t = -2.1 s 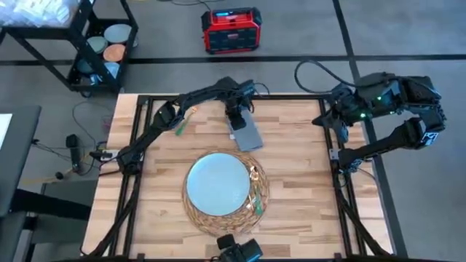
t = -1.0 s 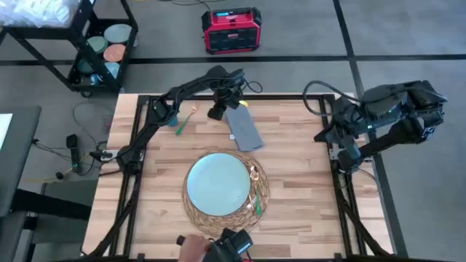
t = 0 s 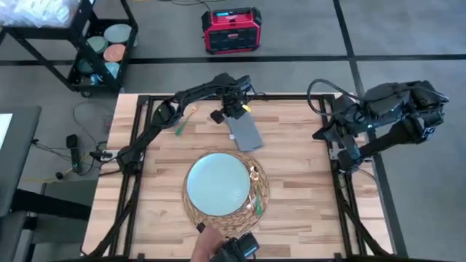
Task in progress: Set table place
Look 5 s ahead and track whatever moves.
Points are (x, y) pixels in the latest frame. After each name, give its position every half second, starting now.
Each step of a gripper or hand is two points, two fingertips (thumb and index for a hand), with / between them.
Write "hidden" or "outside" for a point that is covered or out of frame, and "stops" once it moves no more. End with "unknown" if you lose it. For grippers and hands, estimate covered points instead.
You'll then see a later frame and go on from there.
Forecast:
left gripper: (230, 116)/(244, 111) (230, 117)/(243, 111) (230, 118)/(243, 111) (229, 117)/(242, 110) (227, 115)/(239, 108) (231, 101)/(242, 100) (228, 99)/(240, 100) (227, 103)/(237, 103) (228, 107)/(236, 106) (229, 111)/(235, 109) (227, 111)/(230, 110)
right gripper: (312, 135)/(314, 138) (312, 135)/(314, 138) (312, 135)/(314, 138) (312, 135)/(314, 138) (312, 135)/(314, 138) (313, 139)/(315, 142) (319, 153)/(322, 157) (320, 156)/(323, 161) (319, 156)/(322, 161) stops
hand on the left: (224, 239)/(211, 226) (222, 239)/(207, 228) (219, 238)/(203, 230) (217, 238)/(199, 232) (214, 240)/(196, 233) outside outside outside outside outside outside

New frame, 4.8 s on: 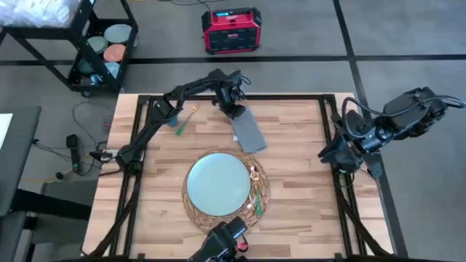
gray folded napkin: (247, 130) (229, 124) (216, 129) (197, 136) (185, 146) (179, 160) (173, 173) (172, 184) (172, 189) (172, 194) (174, 198)
left gripper: (232, 114)/(235, 112) (218, 108)/(221, 107) (202, 118)/(205, 116) (181, 129)/(184, 128) (171, 147)/(173, 145) (167, 168)/(170, 167) (164, 187)/(167, 187) (163, 198)/(166, 198) (160, 202)/(165, 201) (157, 217)/(168, 205) (181, 182)/(195, 173)
right gripper: (317, 155)/(320, 160) (315, 154)/(317, 159) (318, 164)/(320, 169) (319, 164)/(321, 168) (318, 165)/(320, 169) (317, 167)/(319, 171) (318, 170)/(320, 174) (326, 179)/(330, 185) (331, 186)/(337, 194) (331, 191)/(338, 198) (319, 162)/(323, 166)

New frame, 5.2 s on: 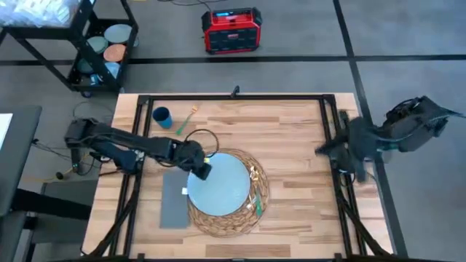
light blue plate: (218, 183) (218, 183) (218, 183) (218, 183) (219, 183) (221, 182) (228, 177) (238, 171) stops
round woven placemat: (226, 193) (226, 193) (226, 193) (226, 193) (226, 192) (228, 191) (234, 186) (243, 181) stops
gold spoon with green handle: (256, 192) (256, 192) (256, 192) (256, 192) (257, 192) (259, 191) (265, 190) (272, 188) stops
left gripper: (191, 167)/(205, 160) (195, 163)/(210, 156) (194, 158)/(208, 151) (191, 156)/(205, 150) (190, 157)/(204, 151) (189, 157)/(204, 151) (189, 157)/(204, 151) (189, 157)/(204, 151) (186, 154)/(201, 149) (177, 161)/(191, 157) (171, 183)/(182, 181)
right gripper: (315, 151)/(317, 154) (290, 146)/(299, 153) (265, 148)/(275, 155) (249, 154)/(257, 159) (252, 157)/(255, 160) (256, 156)/(258, 158) (264, 153)/(267, 156) (275, 152)/(278, 154) (280, 147)/(286, 152) (288, 138)/(296, 145) (295, 132)/(304, 138)

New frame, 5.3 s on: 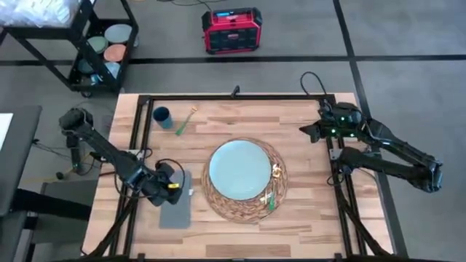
gray folded napkin: (175, 199) (180, 194) (184, 188) (187, 185) stops
gold fork with green handle: (186, 121) (186, 121) (186, 121) (186, 121) (186, 121) (186, 121) (187, 121) (190, 121) (194, 121) (194, 130) (189, 154)
left gripper: (167, 197)/(176, 195) (174, 186)/(184, 182) (180, 175)/(191, 170) (185, 140)/(198, 133) (188, 109)/(200, 102) (187, 112)/(198, 111) (187, 110)/(195, 113) (192, 112)/(198, 115) (197, 114)/(201, 116) (197, 125)/(200, 126) (190, 149)/(194, 149)

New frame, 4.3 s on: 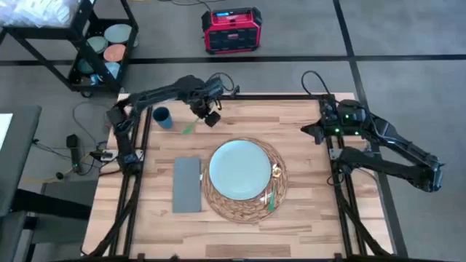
gold fork with green handle: (196, 121) (191, 145) (187, 169) (186, 182) (189, 185) stops
left gripper: (199, 116)/(202, 117) (193, 139)/(196, 140) (186, 163)/(190, 163) (185, 176)/(188, 176) (187, 178)/(191, 178) (186, 179)/(194, 179) (190, 171)/(201, 171) (186, 146)/(200, 143) (169, 115)/(187, 109) (163, 114)/(181, 108) (165, 122)/(183, 114)
right gripper: (301, 129)/(309, 135) (301, 129)/(309, 135) (301, 129)/(309, 135) (301, 129)/(309, 135) (301, 129)/(309, 135) (300, 133)/(309, 138) (300, 134)/(309, 138) (299, 133)/(308, 138) (298, 136)/(308, 140) (296, 137)/(306, 141) (294, 138)/(304, 142)

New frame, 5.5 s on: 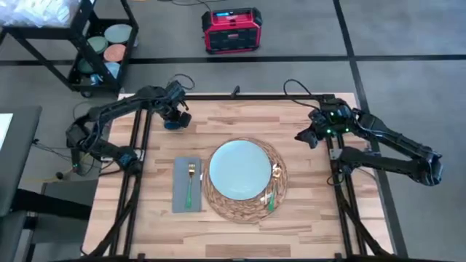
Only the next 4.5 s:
blue cup: (171, 119) (178, 114) (186, 109) (189, 104) (185, 108) (182, 114) (183, 122) (185, 126) (188, 128) (192, 121)
left gripper: (169, 122)/(187, 110) (175, 127)/(191, 119) (181, 132)/(196, 129) (182, 124)/(196, 120) (166, 91)/(179, 80) (155, 86)/(170, 74) (160, 110)/(171, 96) (169, 127)/(173, 111) (178, 132)/(175, 117) (182, 126)/(182, 112)
right gripper: (294, 138)/(304, 142) (295, 140)/(304, 144) (295, 142)/(305, 145) (293, 141)/(303, 145) (282, 145)/(292, 147) (276, 149)/(286, 151) (275, 149)/(285, 151) stops

